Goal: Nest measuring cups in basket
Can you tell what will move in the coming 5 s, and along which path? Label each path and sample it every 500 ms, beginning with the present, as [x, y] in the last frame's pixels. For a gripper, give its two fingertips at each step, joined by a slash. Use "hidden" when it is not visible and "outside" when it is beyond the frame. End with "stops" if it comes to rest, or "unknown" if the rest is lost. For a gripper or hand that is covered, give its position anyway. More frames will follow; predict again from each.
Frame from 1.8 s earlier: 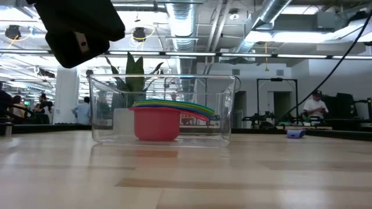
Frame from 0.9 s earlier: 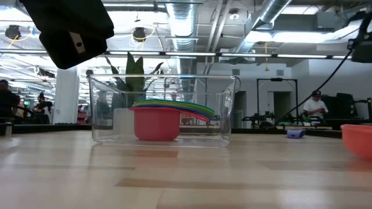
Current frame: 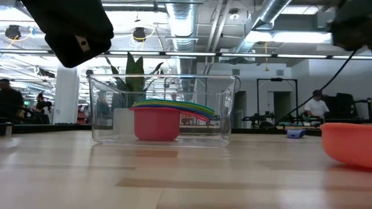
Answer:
orange measuring cup: [356, 145] [360, 145] [282, 144] [234, 144] [234, 145] [236, 144] [231, 144] [229, 143] [199, 142] [173, 140] [170, 139]
robot's left gripper: [108, 32]/[108, 32] [106, 36]/[106, 36] [102, 38]/[102, 38] [105, 44]/[105, 44] [118, 129]/[118, 129] [166, 150]/[166, 150] [167, 118]/[167, 118] [43, 128]/[43, 128] outside outside [42, 114]/[42, 114]
robot's right gripper: outside outside [280, 128]/[280, 128] [352, 130]/[352, 130] [313, 128]/[313, 128] [315, 128]/[315, 128] [302, 123]/[302, 123] [271, 115]/[272, 115] [271, 163]/[271, 163] [215, 110]/[215, 110] [315, 18]/[316, 19]

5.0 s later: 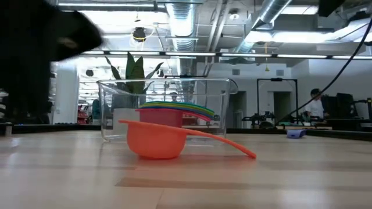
orange measuring cup: [170, 139] [170, 139] [170, 139] [170, 139] [170, 139] [170, 139] [169, 134] [164, 105] [160, 76] [159, 47] [163, 66]
robot's left gripper: [42, 114]/[42, 114] [175, 20]/[175, 15] [162, 27]/[149, 8] [167, 71]/[142, 63] [165, 104]/[137, 104] [151, 128]/[121, 135] [165, 133]/[138, 140] [161, 141]/[141, 149] [139, 157]/[138, 158] [145, 34]/[145, 34] [147, 72]/[147, 72]
robot's right gripper: [315, 18]/[316, 19] [331, 39]/[332, 39] [334, 56]/[336, 57] [335, 56]/[336, 57] stops

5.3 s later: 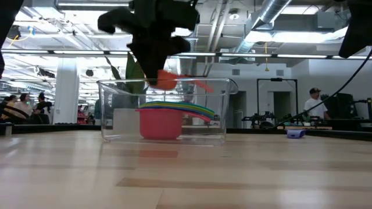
orange measuring cup: [171, 81] [170, 87] [173, 90] [171, 91] [169, 107] stops
robot's left gripper: [154, 84]/[154, 84] [155, 91]/[154, 91] [162, 91]/[160, 91] [159, 91]/[157, 91] [161, 93]/[154, 92] [117, 81]/[110, 78] [95, 47]/[86, 41] [102, 42]/[98, 39] [115, 49]/[109, 48] [128, 44]/[126, 41] [130, 44]/[128, 41]
robot's right gripper: [337, 55]/[339, 56] [337, 55]/[339, 56] [337, 55]/[339, 56] [337, 55]/[339, 56] [337, 55]/[339, 56] [336, 55]/[337, 56] [274, 52]/[276, 52] [234, 56]/[235, 56] [262, 87]/[263, 87] [272, 114]/[276, 114] [283, 122]/[291, 121]

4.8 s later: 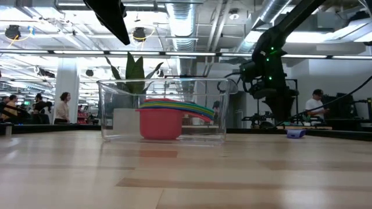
purple measuring cup: [296, 134] [296, 134] [299, 134] [301, 134] hidden hidden hidden hidden [161, 51] [170, 64] [173, 69]
robot's left gripper: [129, 44]/[127, 40] [131, 44]/[129, 41] [131, 44]/[129, 41] [131, 44]/[129, 41] [109, 49]/[105, 46] [73, 53]/[68, 48] [23, 68]/[14, 61] [20, 69]/[12, 62] [23, 69]/[14, 62] [28, 68]/[20, 62] [36, 67]/[30, 61]
robot's right gripper: [279, 123]/[286, 121] [284, 128]/[294, 127] [290, 142]/[299, 140] [286, 138]/[287, 138] [245, 104]/[245, 104] [193, 22]/[193, 22] outside [151, 7]/[151, 6] [153, 43]/[152, 43] [166, 65]/[165, 65] [167, 66]/[167, 66]

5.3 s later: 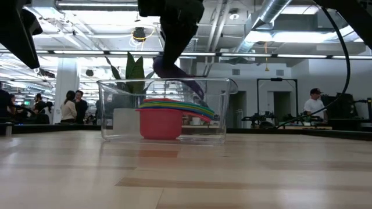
purple measuring cup: [173, 72] [173, 81] [174, 86] [175, 86] [176, 85] [176, 86] [176, 86] [175, 87] [174, 92] [174, 105] [174, 105]
robot's left gripper: [36, 67]/[30, 61] [36, 67]/[30, 61] [36, 66]/[30, 60] [39, 66]/[33, 60] [44, 65]/[39, 59] stops
robot's right gripper: [166, 71]/[165, 71] [162, 70]/[162, 70] [160, 85]/[160, 85] [169, 88]/[169, 88] [172, 85]/[172, 85] [171, 86]/[170, 86] [170, 86]/[170, 86] [170, 86]/[170, 86] [168, 85]/[166, 85] [168, 85]/[165, 84] [189, 98]/[188, 99]

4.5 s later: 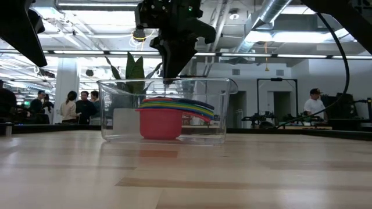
purple measuring cup: [174, 105] [174, 105] [174, 105] [174, 105] [173, 105] [171, 106] [170, 106] [170, 106] [170, 106] [169, 106] [166, 106]
robot's left gripper: [44, 65]/[40, 59] [44, 65]/[39, 59] [44, 65]/[39, 59] [44, 65]/[39, 59] [44, 65]/[39, 59] [44, 65]/[39, 59] [44, 65]/[39, 59] [28, 67]/[19, 60] [112, 80]/[110, 78] [127, 90]/[123, 90] [129, 81]/[126, 81]
robot's right gripper: [168, 85]/[165, 84] [189, 98]/[188, 99] [190, 105]/[188, 105] [197, 119]/[196, 119] [200, 119]/[199, 119] [199, 118]/[198, 116] [208, 110]/[206, 110] [207, 46]/[207, 48] outside/[238, 2] outside outside

